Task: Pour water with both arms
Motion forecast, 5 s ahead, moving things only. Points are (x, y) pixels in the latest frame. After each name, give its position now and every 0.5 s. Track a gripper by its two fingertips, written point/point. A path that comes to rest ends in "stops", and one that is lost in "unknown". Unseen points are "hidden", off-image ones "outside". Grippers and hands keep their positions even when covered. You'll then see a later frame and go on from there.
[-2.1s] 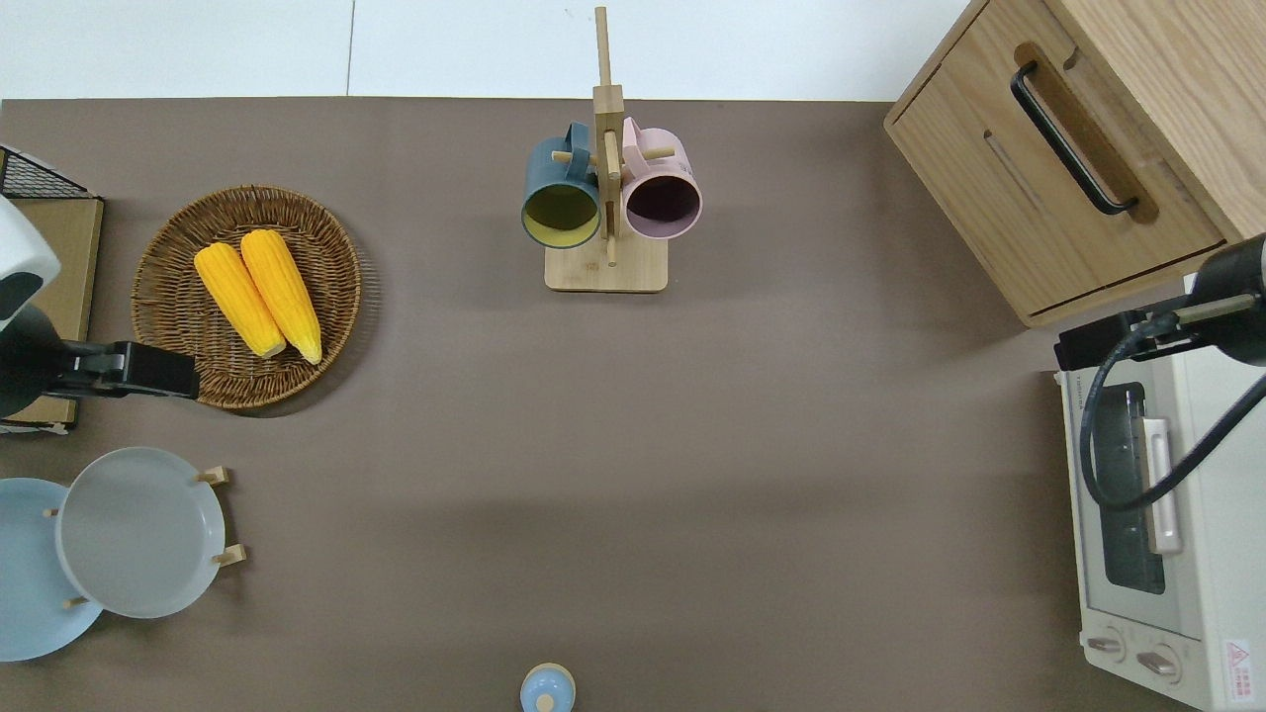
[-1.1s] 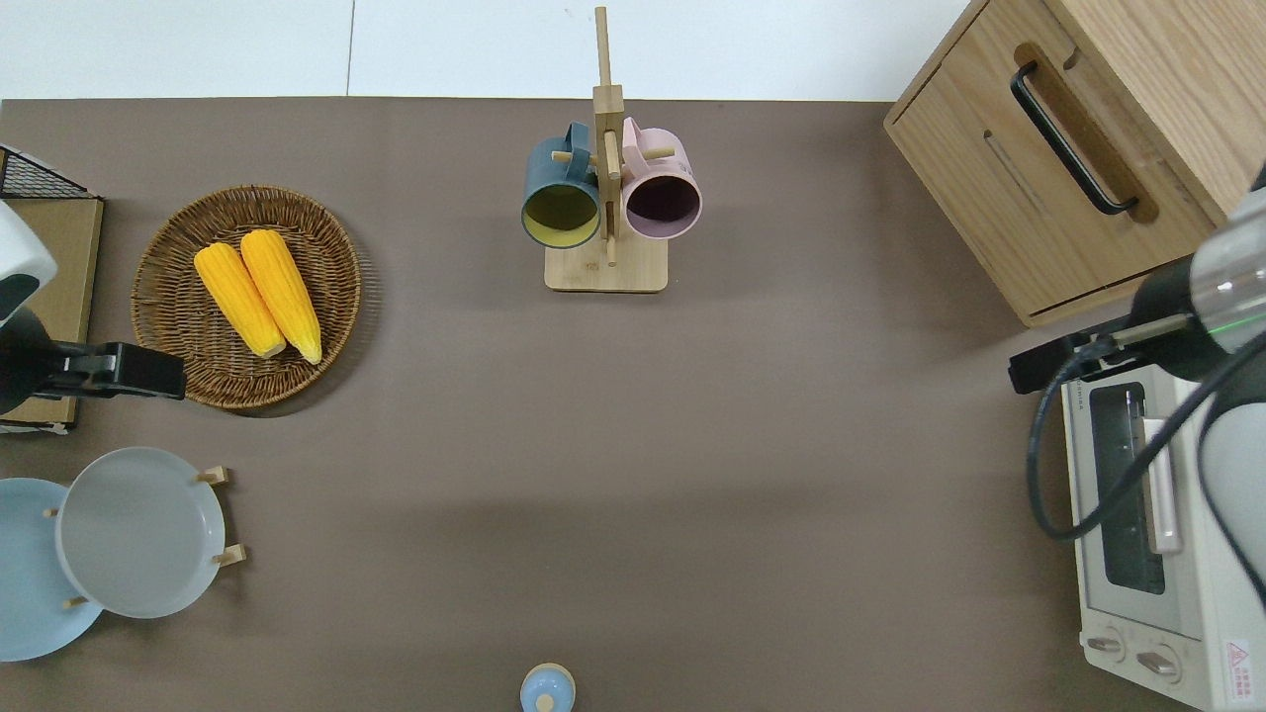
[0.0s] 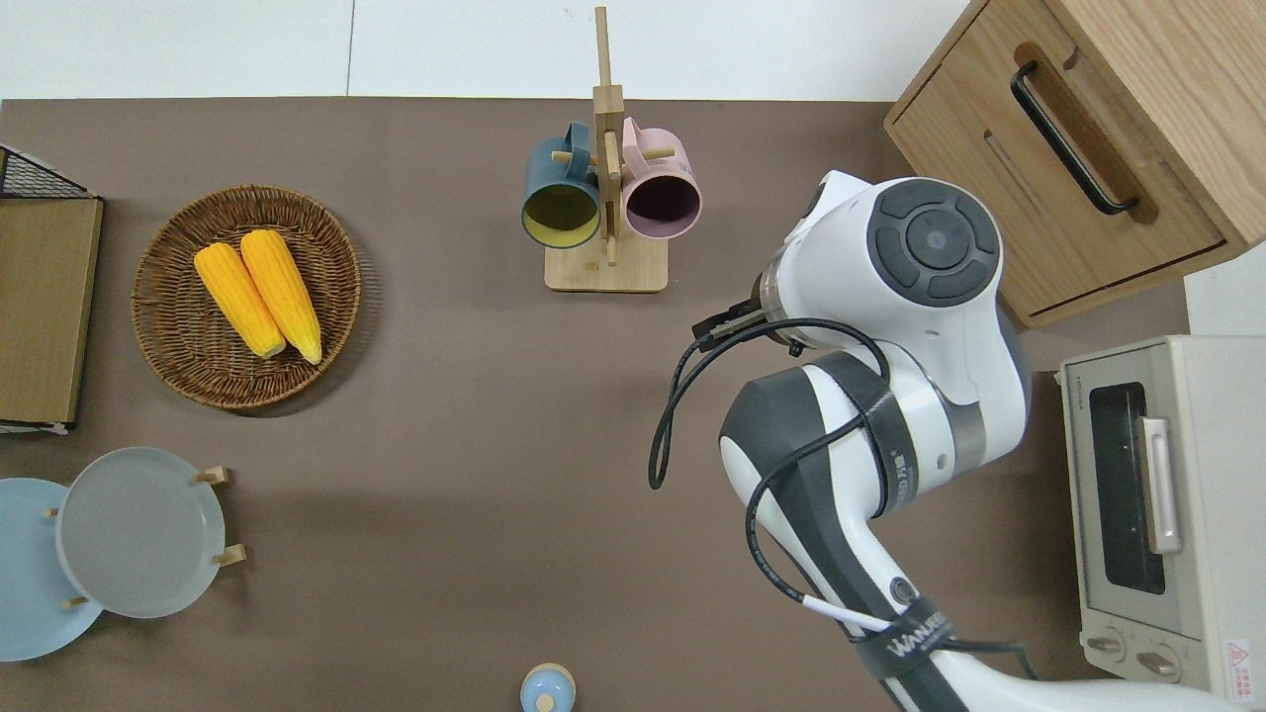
pink mug: (659, 182) (659, 182) (659, 182) (659, 182) (659, 182) (659, 182) (661, 182) (661, 182) (663, 182) (672, 183) (692, 181)
right gripper: (692, 324)/(704, 342) (657, 276)/(671, 294) (655, 235)/(672, 255) (661, 217)/(680, 239) (660, 209)/(680, 233) (659, 206)/(678, 231) (664, 209)/(676, 224) (667, 210)/(675, 222) (669, 210)/(676, 222) (679, 210)/(687, 222) (701, 206)/(709, 218)

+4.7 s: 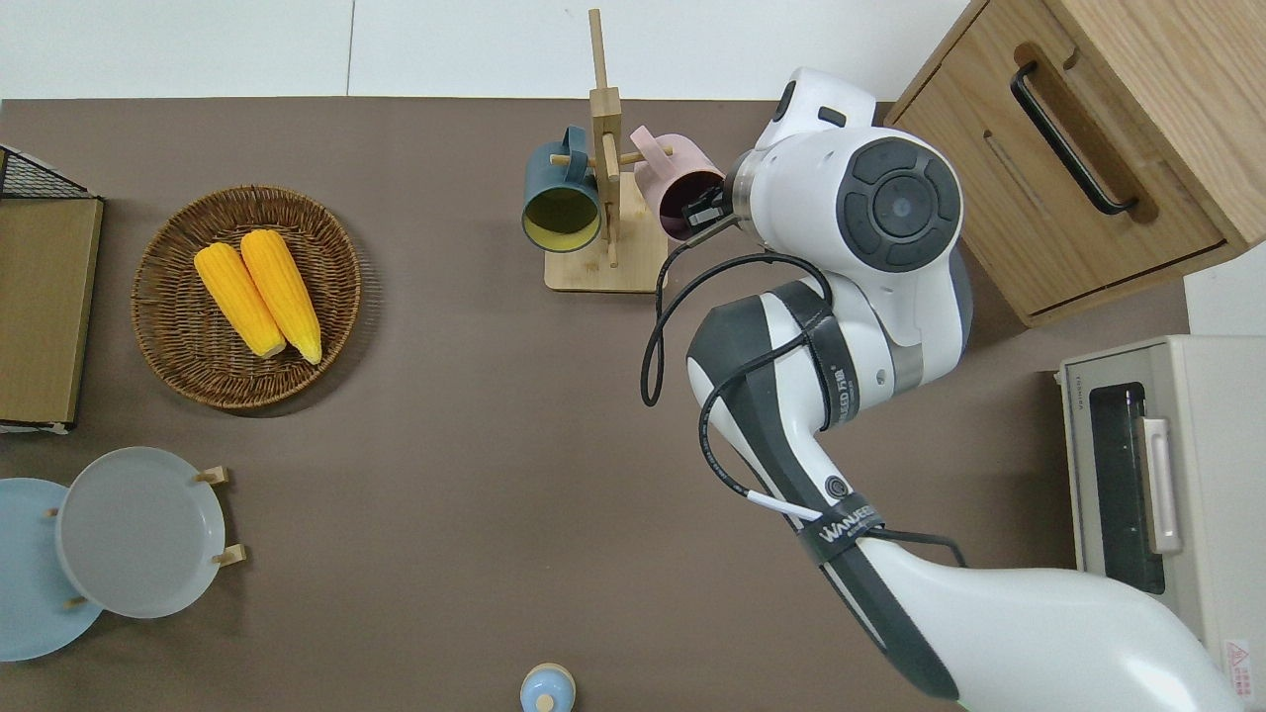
pink mug: (678, 184) (705, 179) (741, 177) (771, 177) (798, 208) (790, 262) (709, 334) (627, 407) (551, 445) (489, 451) (470, 451)
white and clear water bottle: hidden hidden hidden hidden hidden hidden hidden (152, 419) (190, 443) (248, 480) (262, 489)
left gripper: outside outside outside outside outside outside outside (174, 475)/(218, 431) (211, 498)/(253, 456) (268, 535)/(309, 496) (280, 543)/(321, 503)
right gripper: (686, 210)/(694, 222) (714, 203)/(722, 215) (754, 199)/(762, 211) (786, 198)/(794, 210) (816, 225)/(824, 236) (808, 272)/(816, 282) (722, 336)/(731, 338) (636, 400)/(645, 395) (555, 433)/(565, 424) (491, 439)/(500, 429) (472, 438)/(480, 427)

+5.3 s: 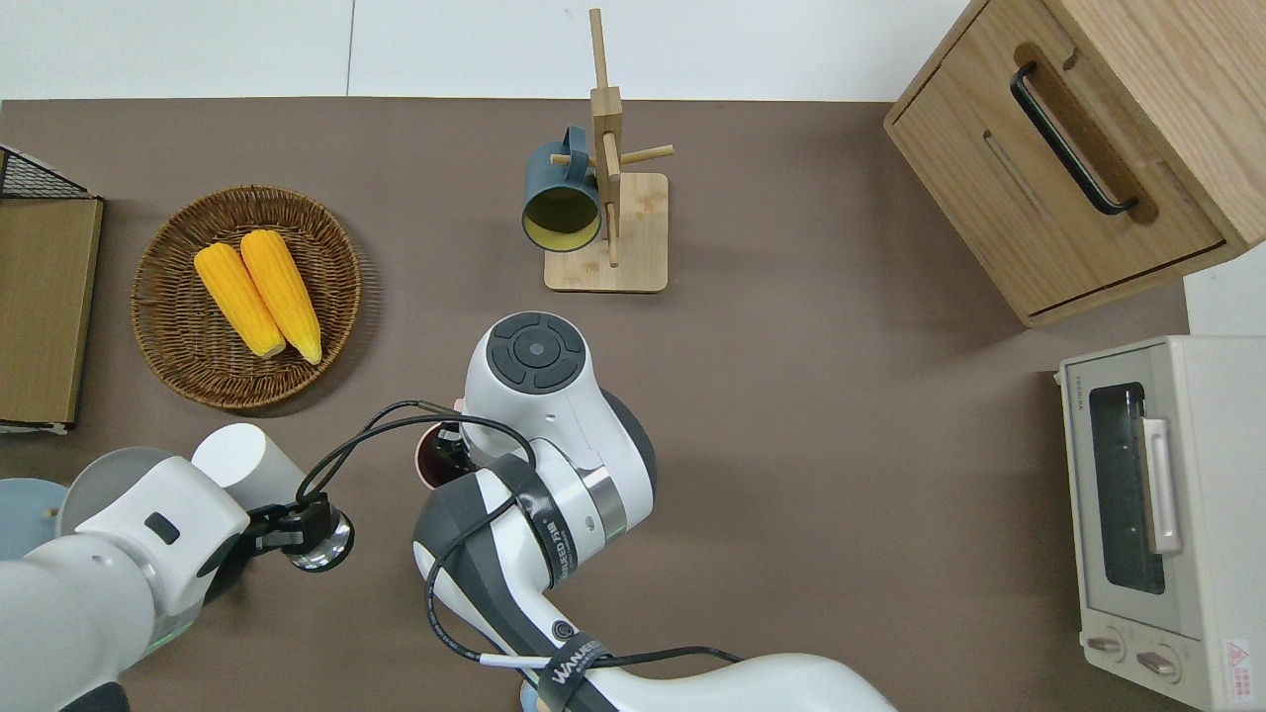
white and clear water bottle: (271, 494) (271, 494) (271, 494) (309, 509) (347, 524) (383, 538) (405, 546) (416, 548) (426, 550) stops
left gripper: (289, 548)/(328, 508) (289, 548)/(328, 508) (289, 548)/(328, 508) (325, 563)/(365, 526) (361, 578)/(402, 544) (395, 591)/(436, 560) (415, 596)/(457, 569) (424, 589)/(467, 565) (434, 578)/(475, 559) (441, 569)/(481, 557) (443, 562)/(481, 554)
right gripper: (459, 437)/(467, 425) (448, 440)/(469, 414) (453, 427)/(479, 400) (637, 408)/(655, 397) (820, 389)/(832, 394) (983, 373)/(989, 390) (1048, 367)/(1050, 384) (1066, 363)/(1068, 379) (1071, 358)/(1073, 374) (1060, 358)/(1062, 374) (1058, 358)/(1060, 374)

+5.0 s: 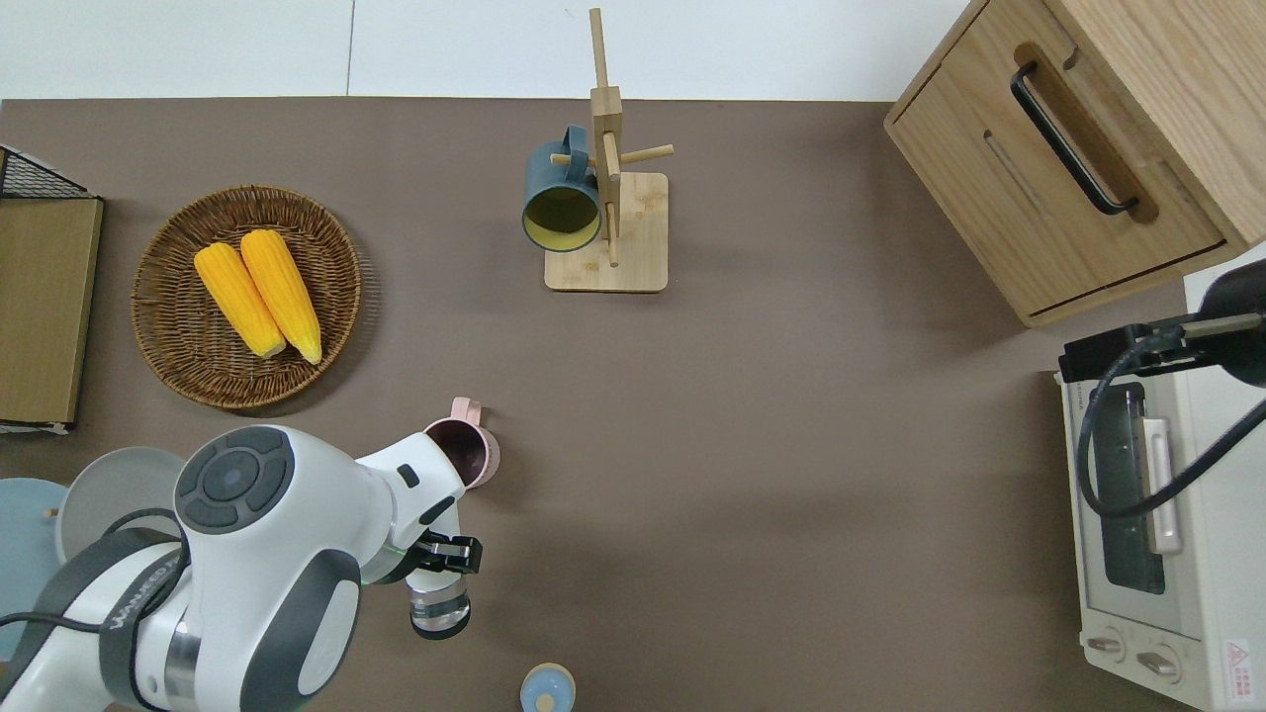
left gripper: (443, 562)/(481, 554) (437, 541)/(475, 528) (435, 535)/(473, 522) (435, 540)/(474, 526) (435, 538)/(475, 524) (437, 533)/(477, 519) (439, 533)/(479, 519) (438, 535)/(478, 521) (437, 536)/(477, 522) (436, 538)/(476, 524) (434, 547)/(473, 534)

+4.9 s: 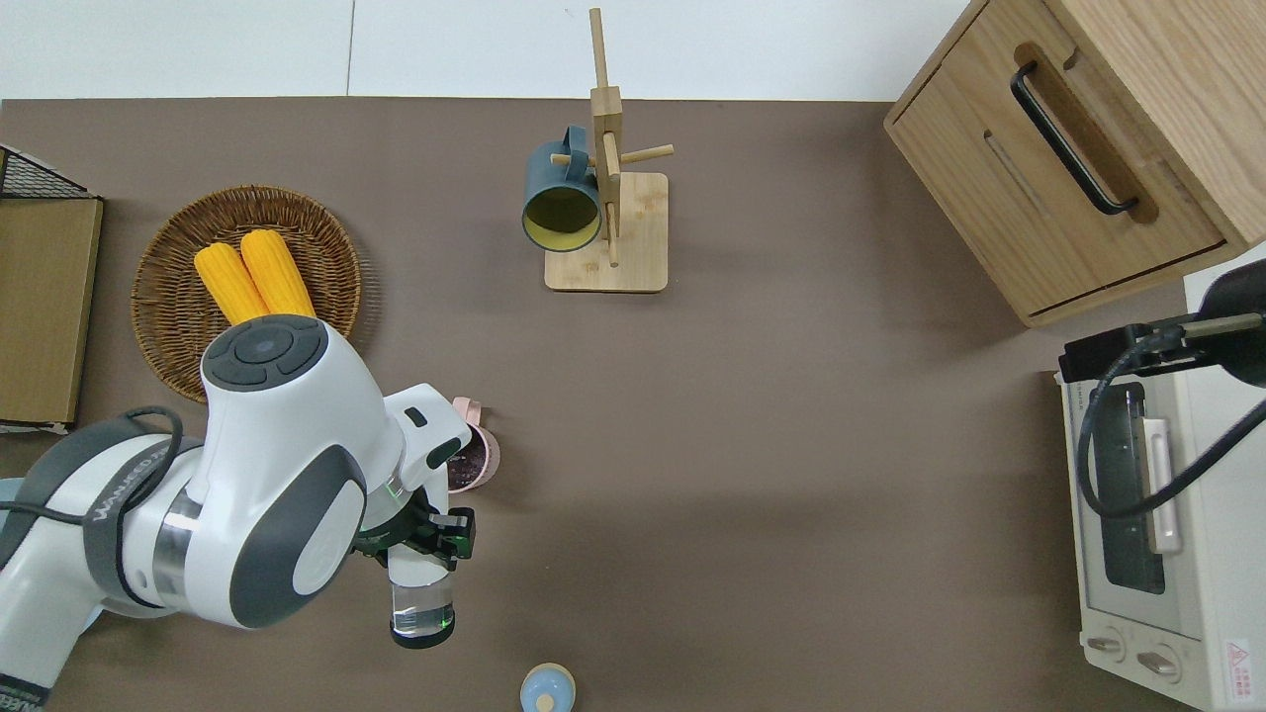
white and clear water bottle: (415, 552) (421, 543) (423, 526) (374, 499) (257, 412) (76, 332) (12, 297) hidden hidden hidden hidden
left gripper: (433, 546)/(473, 532) (435, 551)/(475, 538) (438, 538)/(478, 525) (386, 526)/(427, 503) (265, 454)/(304, 414) (71, 363)/(107, 316) outside outside outside outside outside

